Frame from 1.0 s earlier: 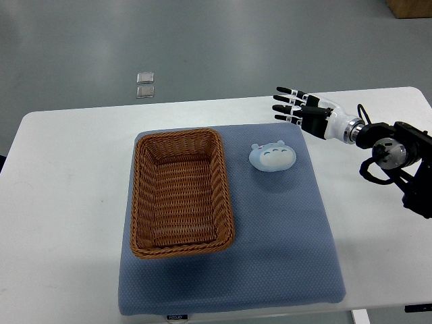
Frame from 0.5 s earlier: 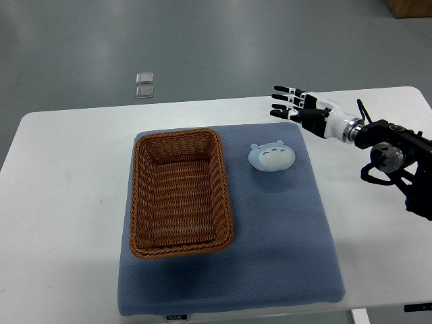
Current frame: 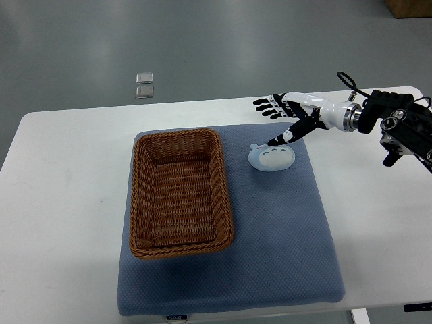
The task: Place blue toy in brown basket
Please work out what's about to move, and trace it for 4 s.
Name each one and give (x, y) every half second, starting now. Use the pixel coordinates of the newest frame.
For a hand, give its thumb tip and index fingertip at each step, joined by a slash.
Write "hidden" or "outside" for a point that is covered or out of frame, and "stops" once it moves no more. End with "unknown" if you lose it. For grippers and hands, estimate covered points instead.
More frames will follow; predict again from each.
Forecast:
blue plush toy: (272, 157) (270, 151) (268, 144) (265, 138) (189, 138) (172, 169) (173, 187) (171, 183) (171, 183)
robot hand: (269, 143)/(271, 117) (270, 142)/(270, 117) (270, 140)/(268, 117) (270, 138)/(266, 117) (196, 139)/(191, 113) (183, 177)/(162, 140) (204, 158)/(186, 123) (258, 126)/(236, 124) (273, 120)/(255, 124)

